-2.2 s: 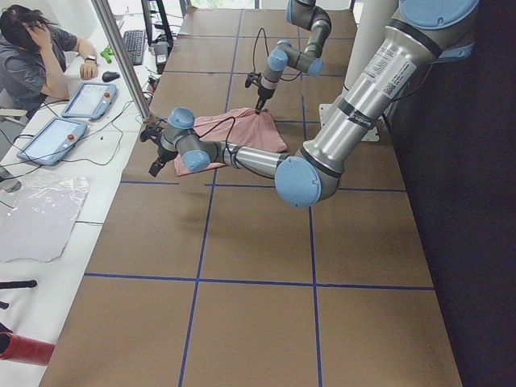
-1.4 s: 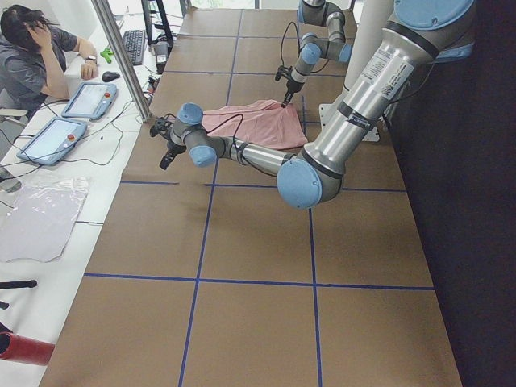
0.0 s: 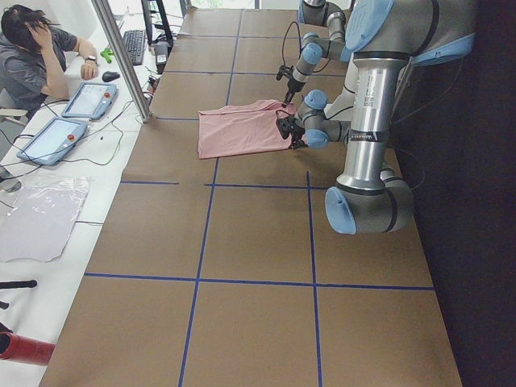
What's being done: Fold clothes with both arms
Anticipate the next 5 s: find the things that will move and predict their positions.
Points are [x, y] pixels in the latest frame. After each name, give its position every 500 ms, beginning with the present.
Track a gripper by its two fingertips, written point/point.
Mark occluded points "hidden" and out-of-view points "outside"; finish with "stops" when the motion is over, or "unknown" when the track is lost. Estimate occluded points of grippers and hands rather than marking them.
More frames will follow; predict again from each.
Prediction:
pink cloth garment: [252, 130] [252, 130] [252, 130] [252, 130] [252, 130] [252, 130] [254, 128] [263, 122] [272, 116] [268, 118] [262, 121]
robot's left gripper: [289, 148]/[284, 137] [300, 148]/[295, 138] [305, 146]/[300, 136] [308, 143]/[303, 134] [308, 144]/[303, 136] [306, 143]/[304, 139] [306, 134]/[306, 134] [315, 107]/[315, 106] [318, 92]/[317, 91] [293, 99]/[293, 99] [270, 109]/[270, 108]
robot's right gripper: [284, 108]/[284, 107] [284, 107]/[284, 107] [284, 107]/[284, 106] [284, 107]/[284, 106] [284, 107]/[284, 106] [284, 107]/[284, 106] [284, 104]/[284, 103] [292, 80]/[292, 80] [296, 74]/[296, 74] [282, 77]/[282, 77] [262, 87]/[263, 87]

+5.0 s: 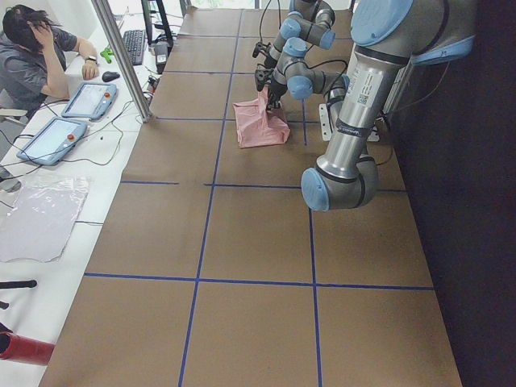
robot's left gripper: [268, 110]/[268, 110] [240, 128]/[240, 125] [217, 138]/[222, 125] [213, 141]/[223, 127] [185, 173]/[204, 160] [186, 233]/[206, 214] [199, 275]/[214, 247] [235, 289]/[244, 260] [234, 294]/[244, 265] stops
robot's right gripper: [260, 88]/[261, 88] [239, 103]/[240, 100] [217, 101]/[220, 91] [213, 86]/[215, 75] [213, 41]/[211, 32] [232, 7]/outside outside outside [268, 3]/outside [271, 6]/outside [272, 7]/[272, 1]

